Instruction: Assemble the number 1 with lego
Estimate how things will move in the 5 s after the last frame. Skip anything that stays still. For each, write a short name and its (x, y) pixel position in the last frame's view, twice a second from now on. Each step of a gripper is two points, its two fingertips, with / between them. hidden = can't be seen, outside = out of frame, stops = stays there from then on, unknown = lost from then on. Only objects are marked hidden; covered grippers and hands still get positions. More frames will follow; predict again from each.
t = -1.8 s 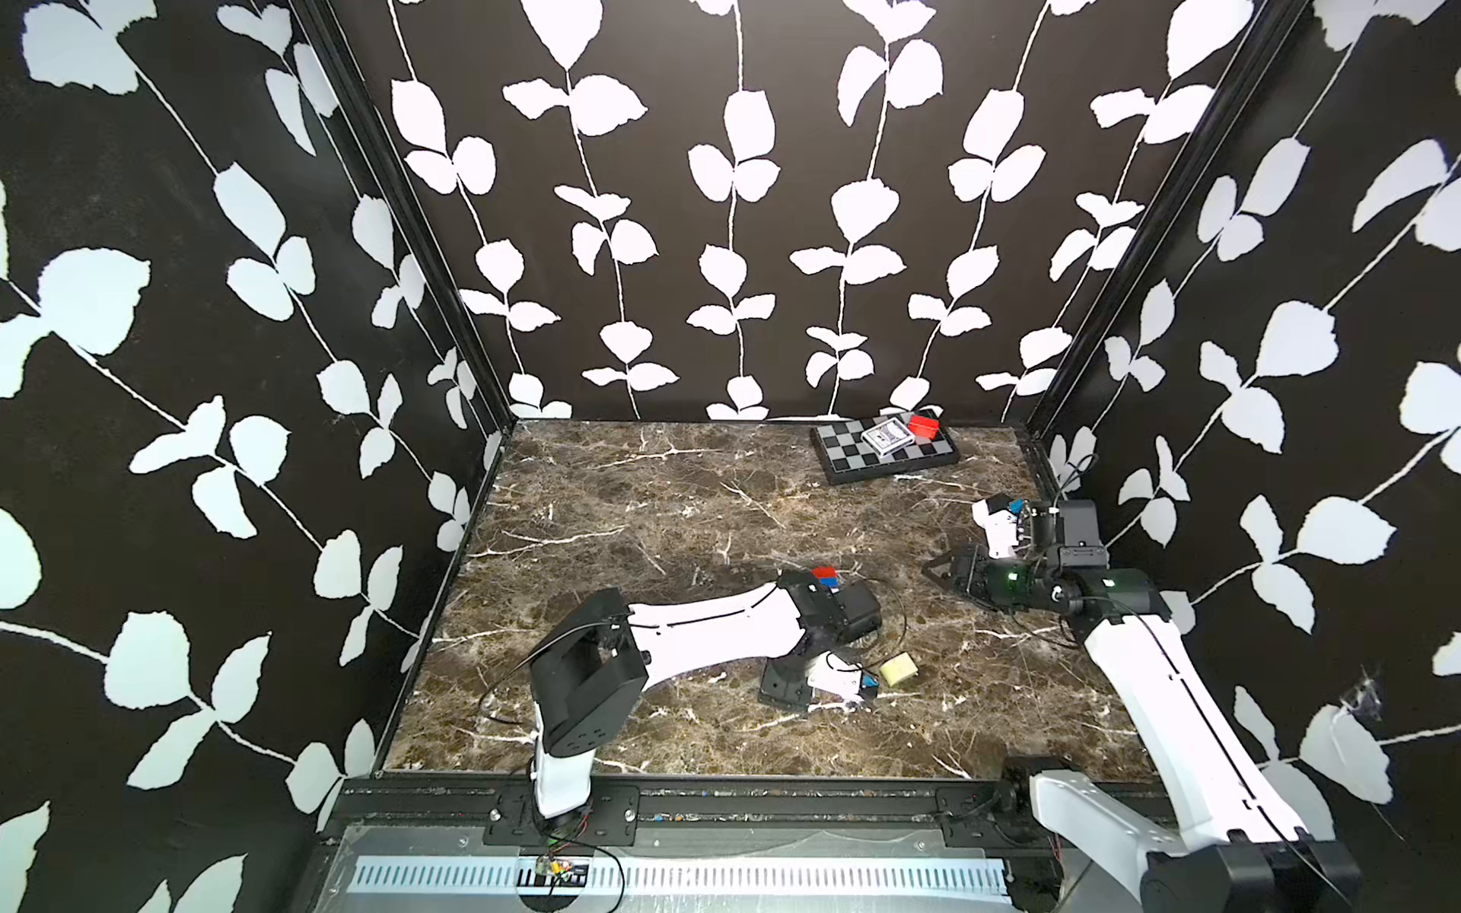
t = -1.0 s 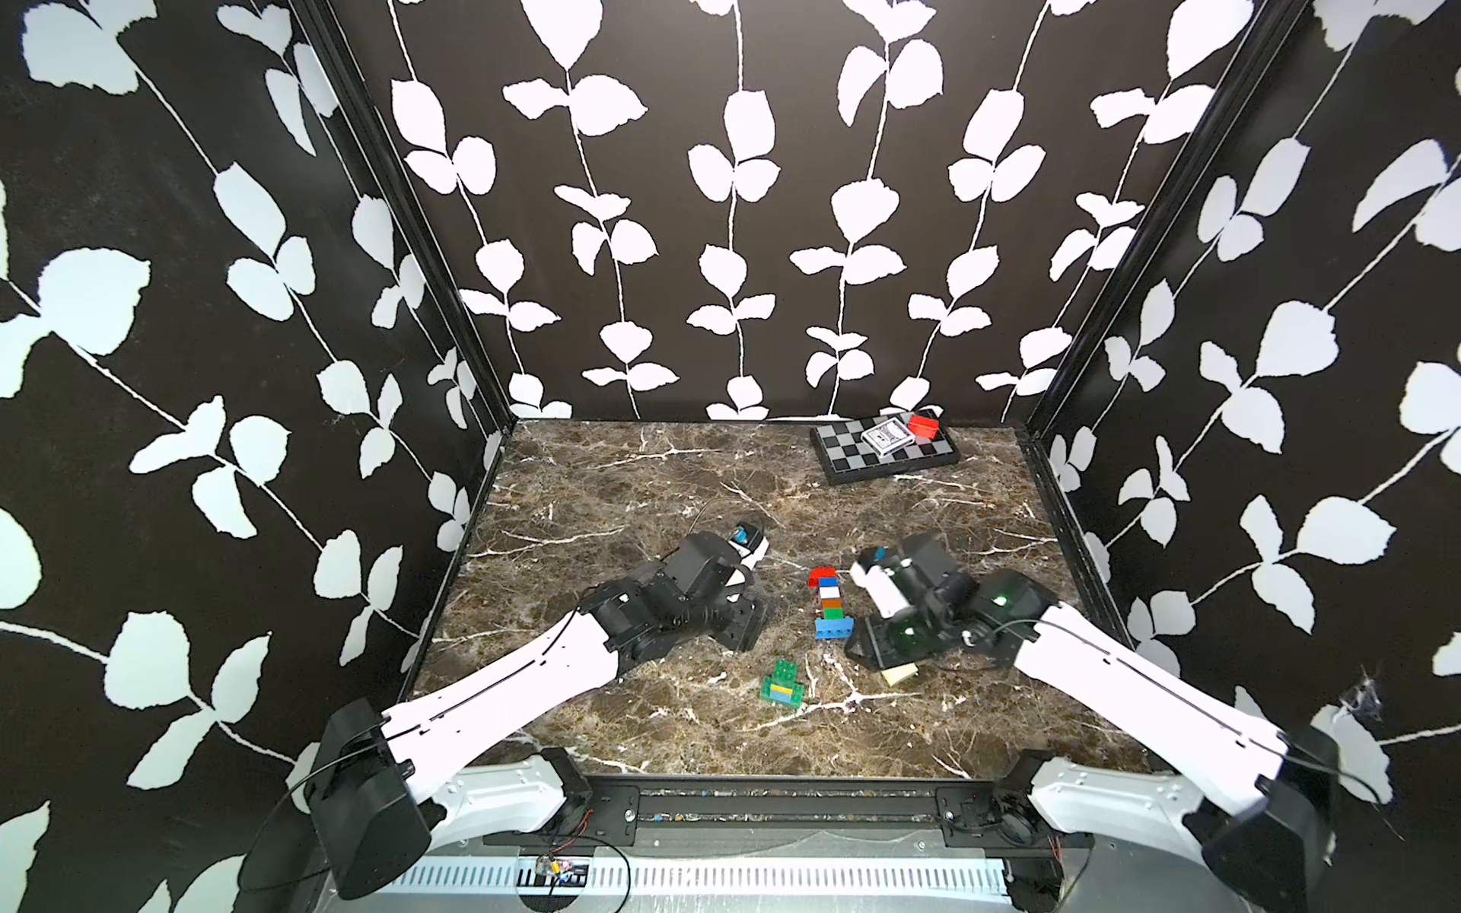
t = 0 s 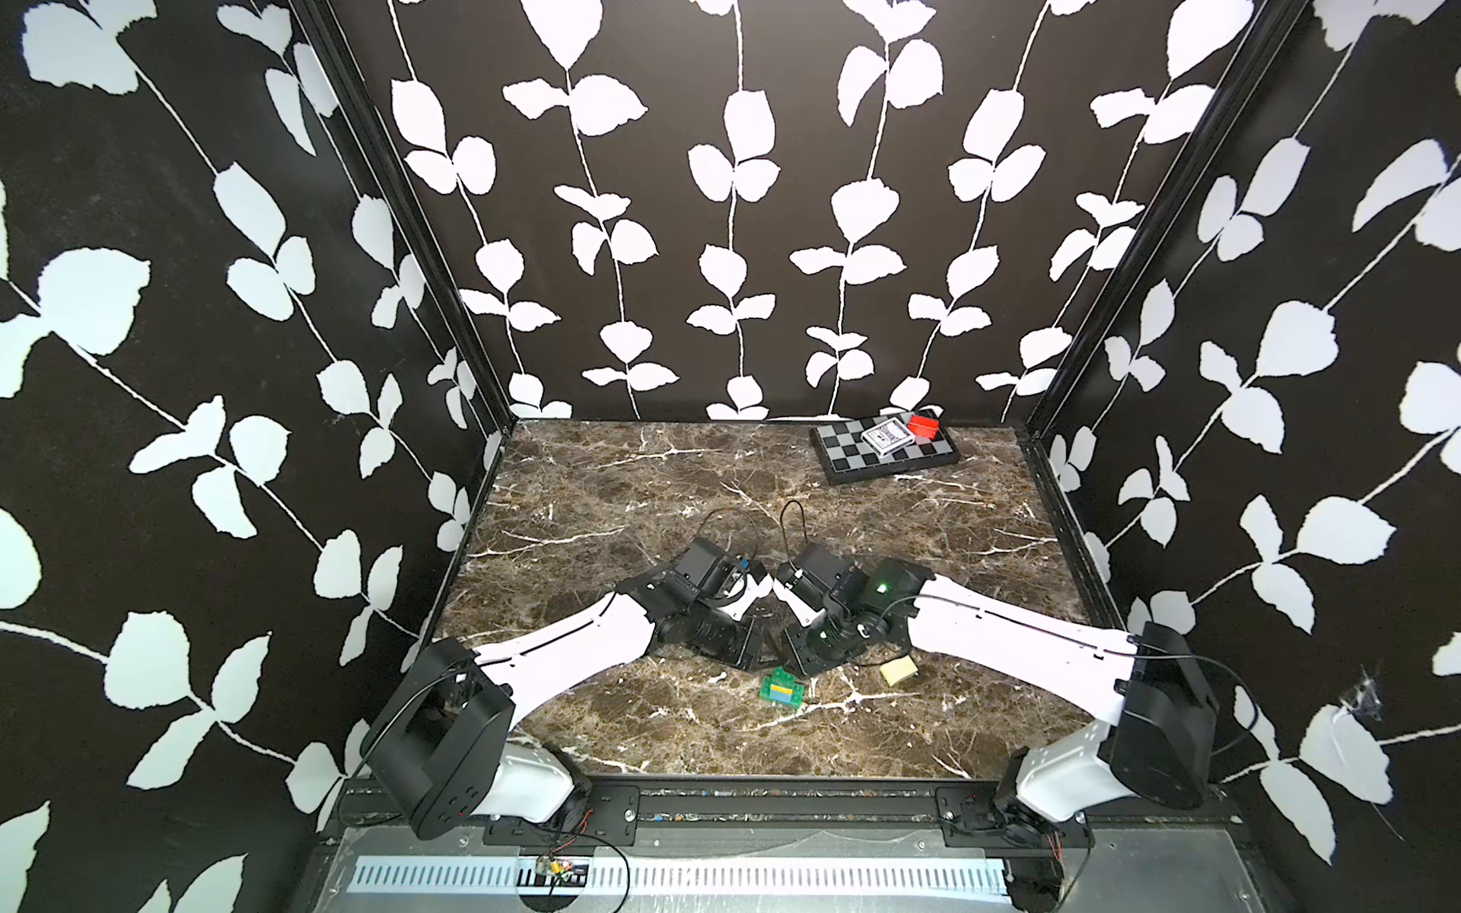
robot's left gripper: (761, 658)/(781, 663) (763, 661)/(780, 666) (763, 659)/(781, 664) (757, 624)/(785, 634) (727, 585)/(761, 596) (720, 582)/(755, 590) (720, 581)/(756, 588) (702, 578)/(740, 584) stops
robot's right gripper: (784, 667)/(805, 660) (786, 673)/(802, 666) (783, 674)/(802, 666) (826, 629)/(861, 624) (906, 652)/(941, 671) (872, 653)/(901, 667) (867, 635)/(895, 635) (885, 664)/(896, 631) (873, 688)/(879, 655) (870, 688)/(872, 666) (871, 688)/(874, 670)

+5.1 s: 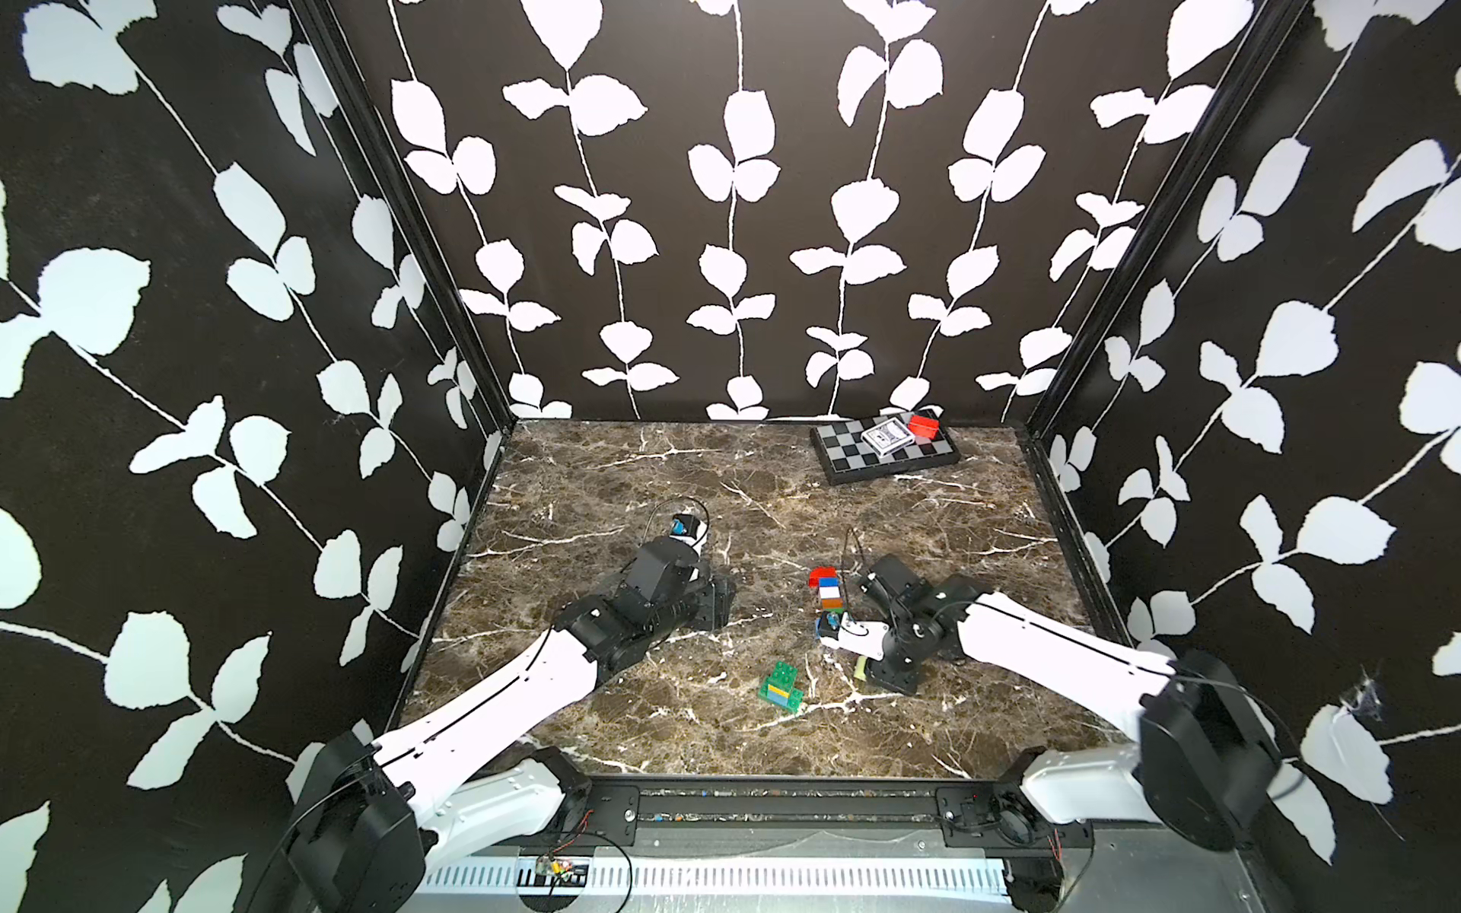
cream lego brick: (870, 669) (815, 655) hidden hidden hidden hidden hidden hidden hidden hidden hidden
robot's left gripper: (695, 583)/(732, 588) (671, 587)/(709, 588) (648, 601)/(686, 596) (635, 608)/(674, 599) (633, 609)/(672, 600) (632, 609)/(671, 601) (630, 611)/(669, 602) stops
robot's right gripper: (871, 683)/(875, 666) (817, 668)/(825, 651) (781, 674)/(788, 655) (780, 681)/(788, 662) (775, 682)/(783, 663) (774, 680)/(783, 662) (775, 680)/(784, 663) (775, 688)/(784, 671) (775, 688)/(784, 671) (763, 694)/(777, 667) (759, 690)/(775, 659)

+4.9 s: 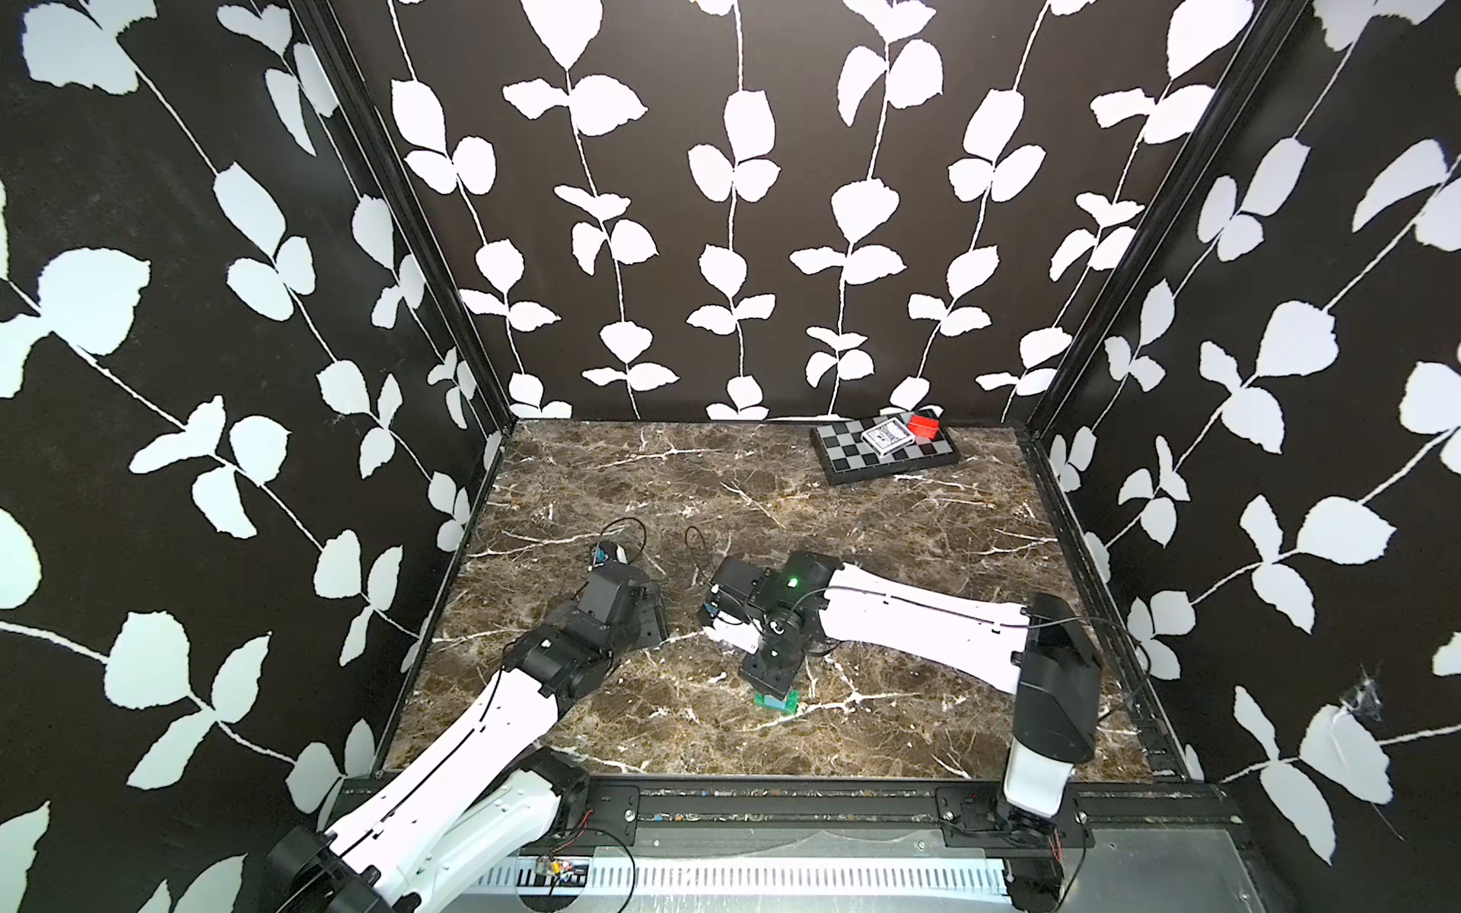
robot's right gripper: (760, 692)/(776, 661) (763, 690)/(778, 659) (776, 693)/(786, 669) (775, 692)/(783, 673) (784, 694)/(791, 675) (785, 686)/(792, 668) (856, 698)/(869, 687) stops

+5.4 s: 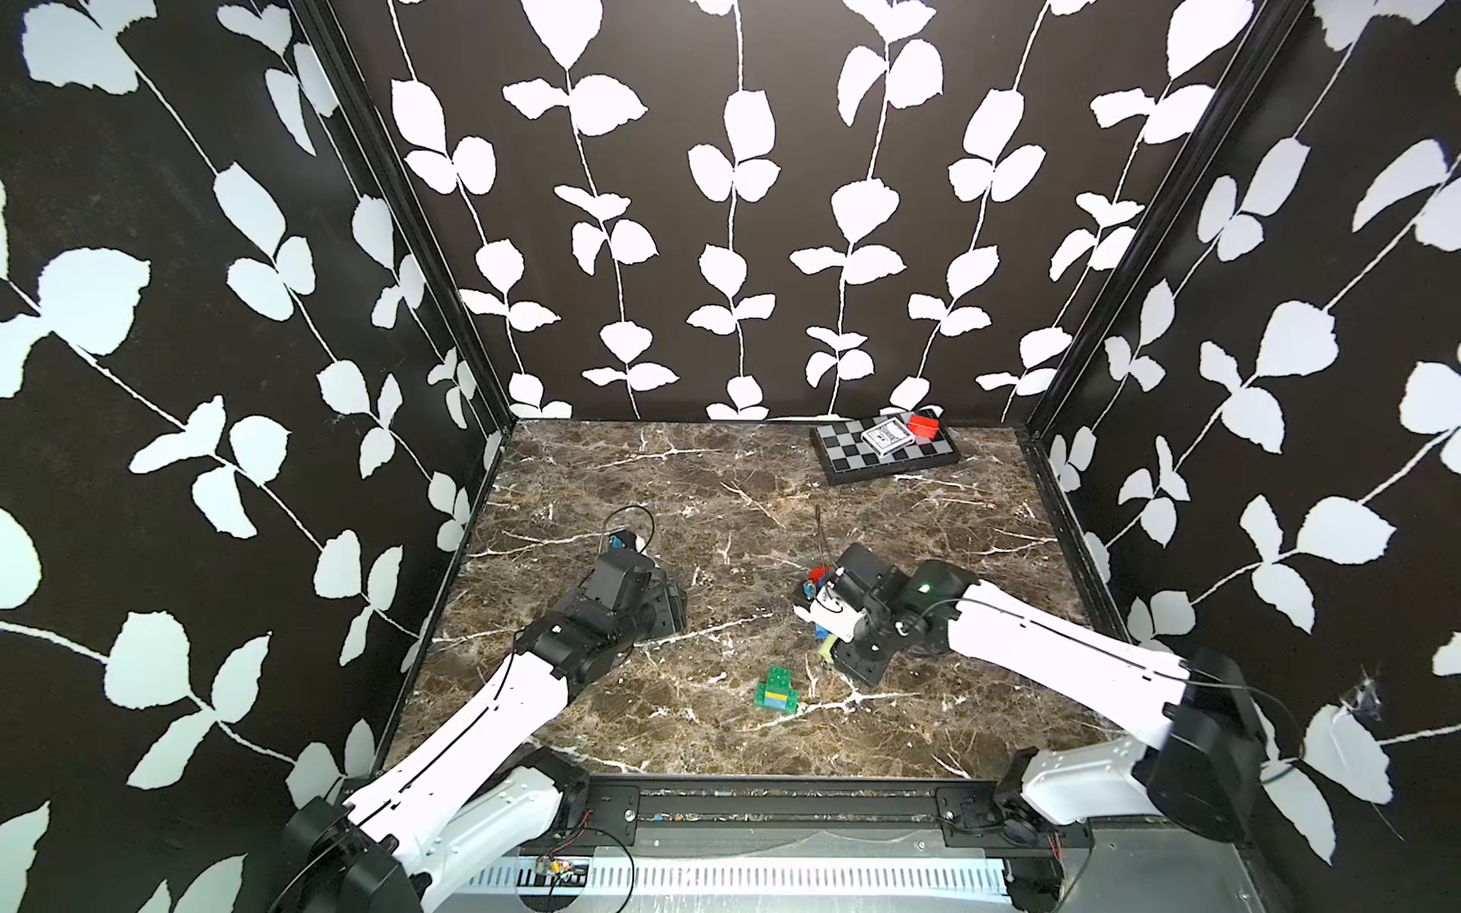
cream lego brick: (836, 651) (792, 664) hidden hidden hidden hidden hidden hidden hidden hidden (774, 673)
robot's left gripper: (647, 605)/(684, 597) (672, 618)/(708, 614) (648, 628)/(685, 621) (635, 631)/(673, 621) (632, 633)/(671, 623) (632, 633)/(670, 623) (627, 633)/(665, 623) (616, 637)/(655, 627) (616, 638)/(655, 627) (615, 638)/(654, 627) (629, 634)/(670, 626)
robot's right gripper: (840, 668)/(849, 652) (801, 679)/(801, 659) (790, 681)/(791, 661) (786, 689)/(788, 669) (783, 687)/(787, 667) (780, 690)/(784, 670) (781, 690)/(785, 670) (782, 694)/(786, 674) (779, 690)/(785, 671) (775, 698)/(786, 659) (772, 676)/(796, 635)

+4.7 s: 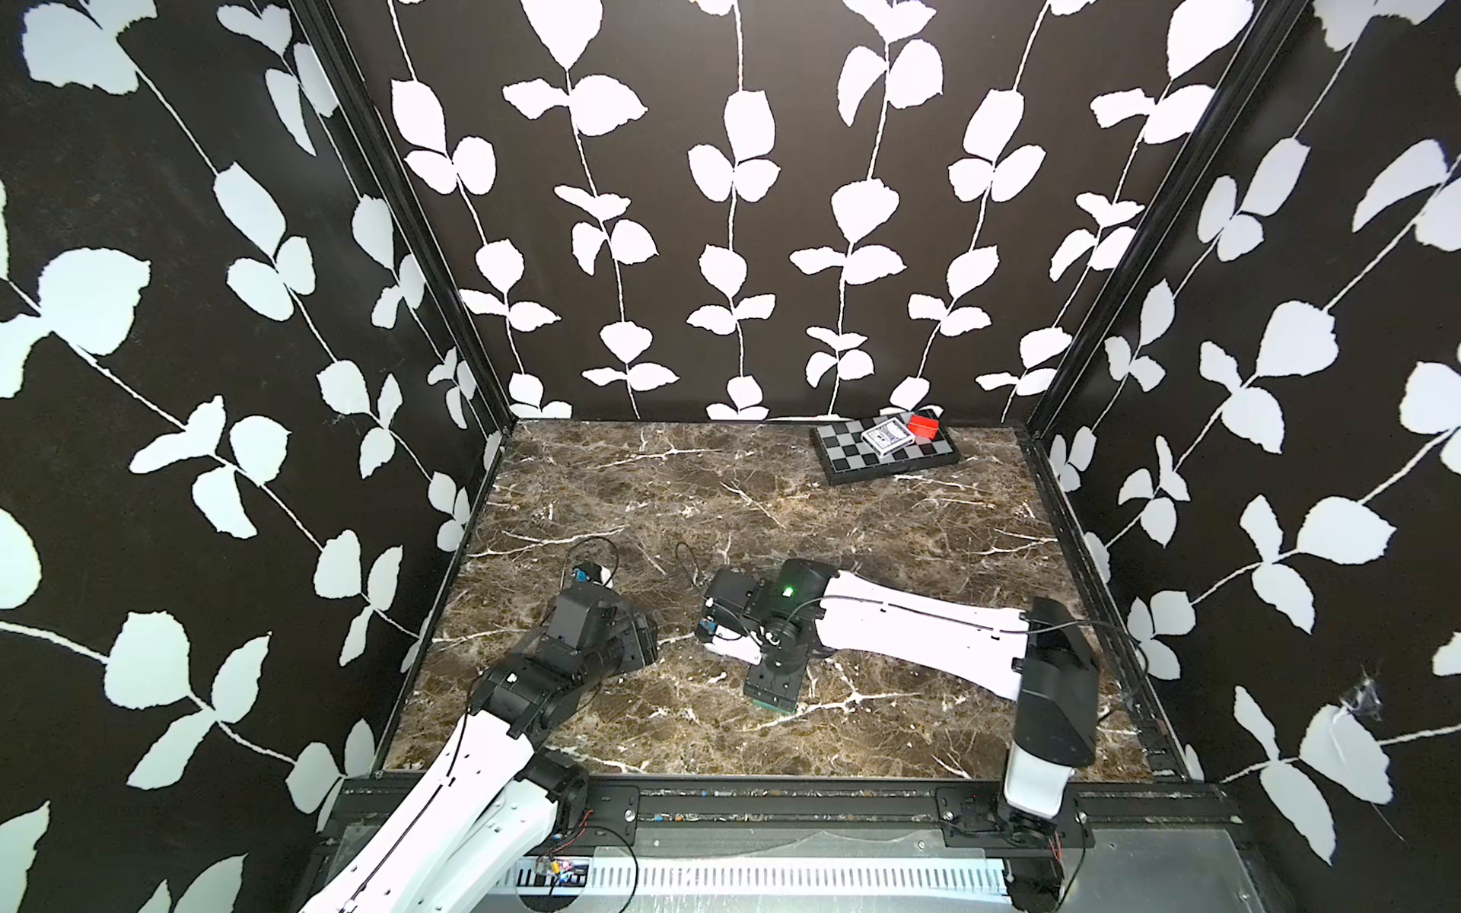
robot's left gripper: (615, 638)/(654, 627) (663, 628)/(699, 621) (724, 645)/(753, 644) (739, 657)/(766, 656) (746, 668)/(769, 667) (749, 671)/(769, 671) (735, 646)/(767, 651) (738, 687)/(771, 721) (748, 684)/(788, 717) (758, 685)/(794, 709) (757, 679)/(786, 698)
robot's right gripper: (770, 699)/(785, 652) (793, 661)/(819, 641) (781, 669)/(807, 667) (780, 672)/(803, 673) (779, 675)/(795, 676) (782, 680)/(792, 681) (780, 665)/(812, 669) (839, 632)/(871, 634) (861, 634)/(891, 634) stops

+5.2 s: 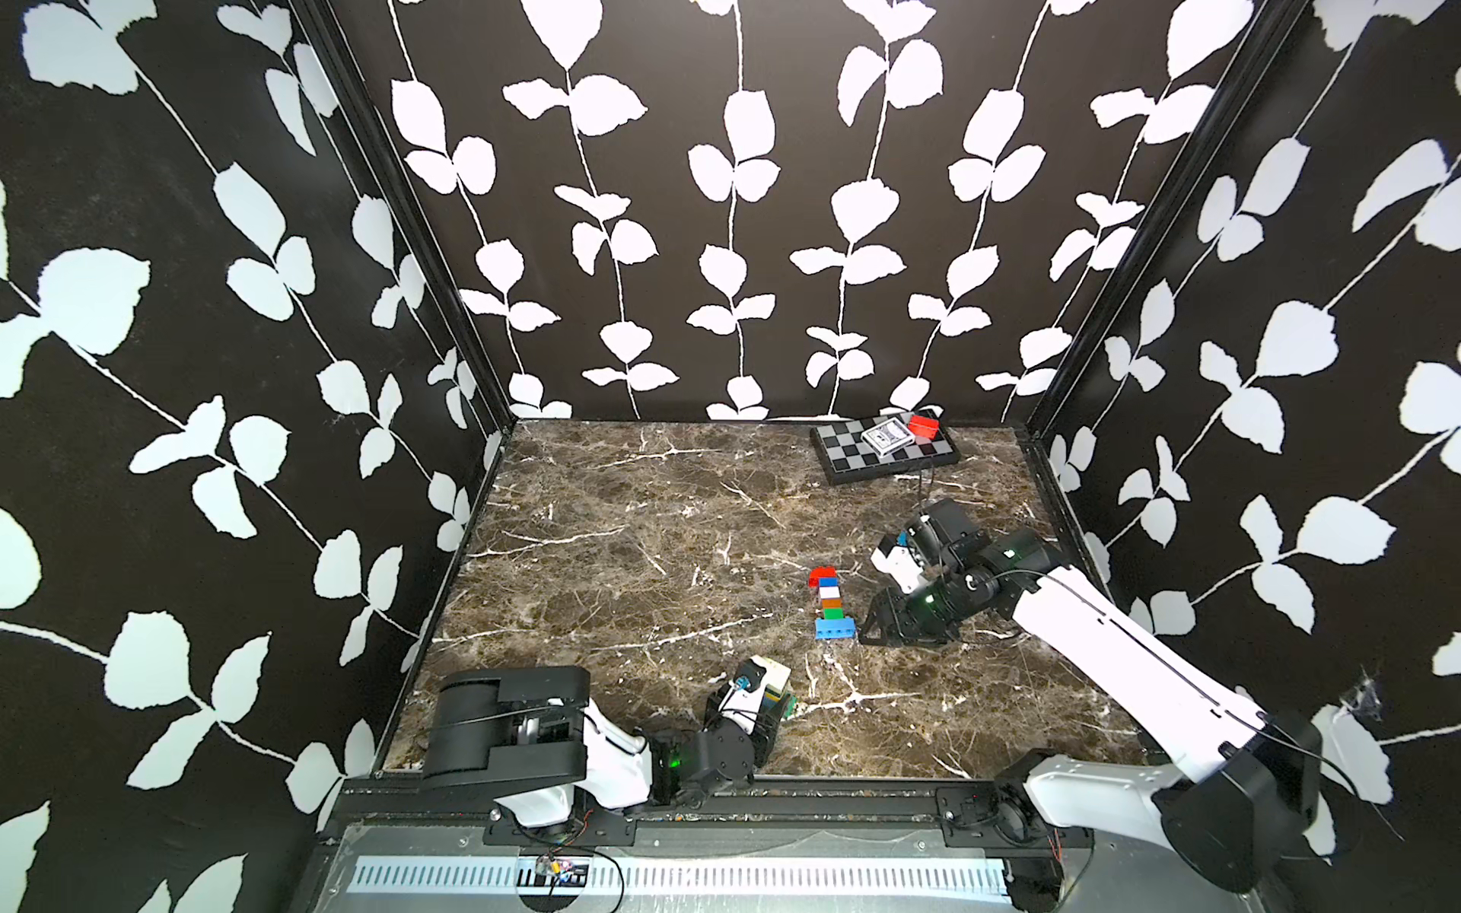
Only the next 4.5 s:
cream lego brick: (774, 673) (773, 670) (762, 657) (726, 621) hidden hidden hidden hidden hidden (721, 580)
lego stack with green base: (774, 696) (774, 695) (766, 686) (733, 655) (735, 598) (730, 606) stops
robot's left gripper: (761, 679)/(787, 697) (766, 680)/(787, 694) (766, 666)/(784, 678) (708, 630)/(729, 636) (723, 585)/(743, 588) (723, 606)/(742, 608) (717, 610)/(735, 612) (713, 613)/(736, 614) (686, 569)/(726, 573) (559, 578)/(611, 583)
robot's right gripper: (861, 640)/(887, 641) (861, 640)/(886, 642) (862, 639)/(888, 641) (875, 634)/(900, 639) (877, 617)/(900, 624) (886, 616)/(909, 625) (889, 618)/(912, 628) (890, 618)/(913, 628) (907, 613)/(932, 621) (952, 578)/(990, 578)

